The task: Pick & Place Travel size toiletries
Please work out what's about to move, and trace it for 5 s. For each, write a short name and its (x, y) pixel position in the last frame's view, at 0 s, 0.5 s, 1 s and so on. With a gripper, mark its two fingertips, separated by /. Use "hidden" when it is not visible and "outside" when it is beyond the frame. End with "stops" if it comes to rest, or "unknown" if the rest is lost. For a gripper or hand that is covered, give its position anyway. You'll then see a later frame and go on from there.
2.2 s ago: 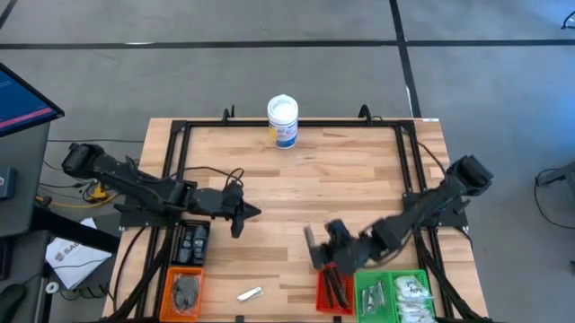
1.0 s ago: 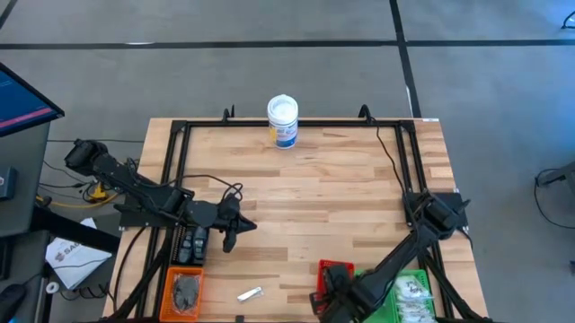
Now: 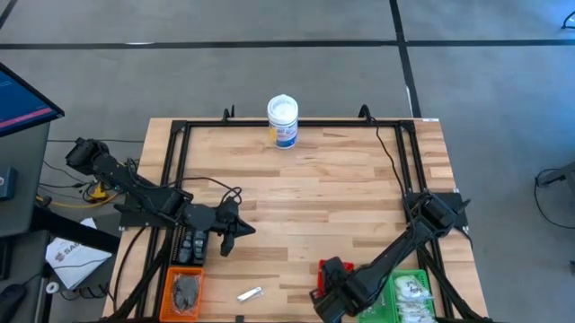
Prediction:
silver nail clipper: (250, 294) (250, 294) (250, 294) (250, 294) (251, 293) (261, 281) hidden hidden hidden (272, 202) (272, 202)
robot's left gripper: (255, 231)/(255, 231) (254, 237)/(254, 237) (239, 284)/(239, 284) (238, 303)/(238, 303) (239, 300)/(239, 300) (257, 278)/(257, 278) (249, 291)/(249, 291) (263, 300)/(263, 300) (278, 263)/(278, 263) (284, 238)/(284, 238) (256, 221)/(256, 221)
robot's right gripper: (333, 289)/(336, 288) (332, 290)/(336, 288) (306, 281)/(309, 278) (302, 279)/(305, 276) (306, 282)/(309, 280) (304, 279)/(307, 276) (307, 283)/(310, 280) (308, 285)/(311, 282) (309, 284)/(313, 282) (309, 284)/(312, 281) (302, 261)/(305, 259)

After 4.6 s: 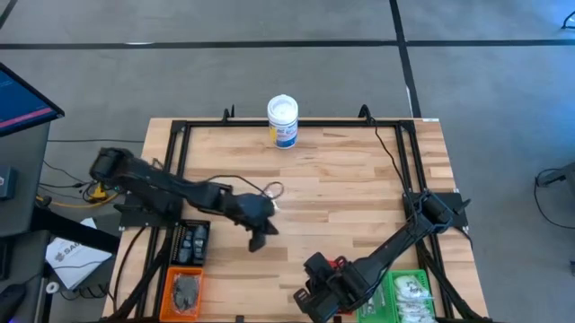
silver nail clipper: (272, 202) (272, 202) (272, 202) hidden hidden (272, 202) (272, 202) (272, 202) (264, 202) stops
robot's left gripper: (280, 235)/(280, 235) (252, 221)/(252, 221) (250, 216)/(250, 216) (252, 206)/(252, 206) (242, 204)/(242, 204) (235, 204)/(235, 204) stops
robot's right gripper: (309, 283)/(312, 280) (297, 255)/(300, 253) (285, 225)/(286, 224) (260, 206)/(260, 206) (257, 204)/(257, 204) (272, 196)/(273, 196) (267, 196)/(273, 193) (265, 199)/(275, 194) (265, 205)/(275, 200) (257, 201)/(264, 194) (255, 195)/(265, 186)

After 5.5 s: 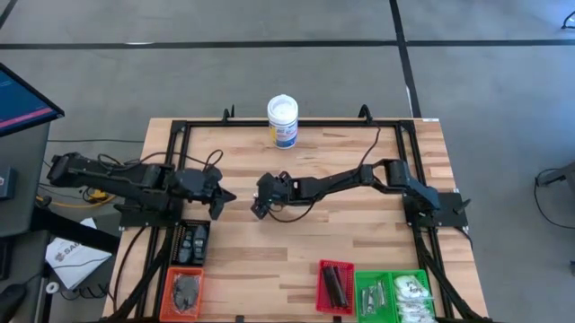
robot's left gripper: (236, 197)/(236, 197) (236, 195)/(236, 195) (236, 195)/(236, 195) (237, 195)/(237, 195) (237, 195)/(237, 195) (237, 200)/(237, 200) (242, 195)/(242, 195) (244, 197)/(244, 197) (258, 219)/(258, 219) (261, 224)/(261, 224) (261, 224)/(261, 224)
robot's right gripper: (255, 198)/(264, 188) (255, 208)/(264, 198) (255, 198)/(262, 191) (261, 204)/(263, 202) (273, 203)/(275, 202) (285, 219)/(288, 219) (312, 259)/(315, 258) (343, 278)/(345, 277) (364, 294)/(367, 293) (375, 290)/(378, 289) (374, 289)/(377, 288)

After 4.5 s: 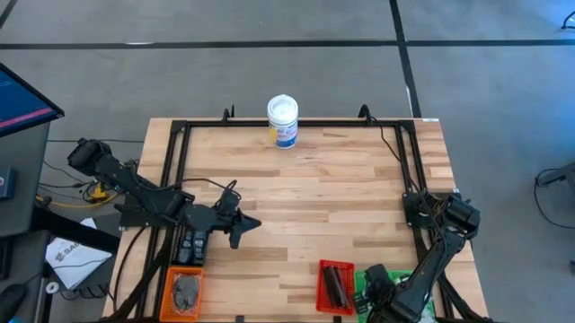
robot's left gripper: (261, 224)/(261, 224) (261, 224)/(261, 224) (262, 224)/(262, 224) (262, 224)/(262, 224) (262, 223)/(262, 223) (262, 223)/(262, 223) (265, 221)/(265, 221) (266, 213)/(266, 213) (266, 197)/(266, 197) (266, 188)/(266, 188) (266, 180)/(266, 180)
robot's right gripper: (375, 290)/(378, 289) (374, 289)/(377, 288) (371, 292)/(376, 291) (371, 295)/(380, 291) (362, 280)/(370, 274) (317, 258)/(321, 251) (291, 208)/(292, 205) (282, 185)/(282, 184) (280, 191)/(280, 191) (284, 203)/(284, 203) (307, 191)/(307, 191)

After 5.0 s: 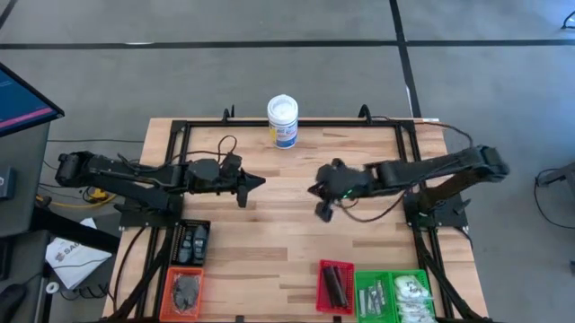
robot's left gripper: (266, 180)/(266, 180) (264, 172)/(264, 172) (264, 170)/(264, 170) (263, 167)/(263, 167) (263, 166)/(263, 166) (263, 166)/(263, 166) (263, 165)/(263, 165) (263, 165)/(263, 165) (263, 164)/(263, 165) (248, 156)/(248, 157) (228, 147)/(228, 148)
robot's right gripper: (307, 191)/(307, 191) (332, 174)/(332, 174) (349, 176)/(349, 176) (360, 183)/(360, 183) (361, 187)/(361, 187) stops

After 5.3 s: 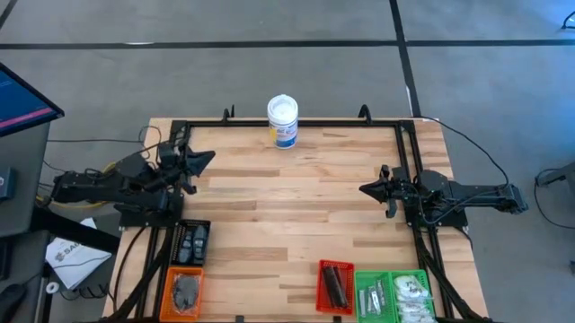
robot's left gripper: (217, 152)/(217, 152) (217, 164)/(217, 164) (217, 171)/(217, 171) (225, 179)/(225, 179) stops

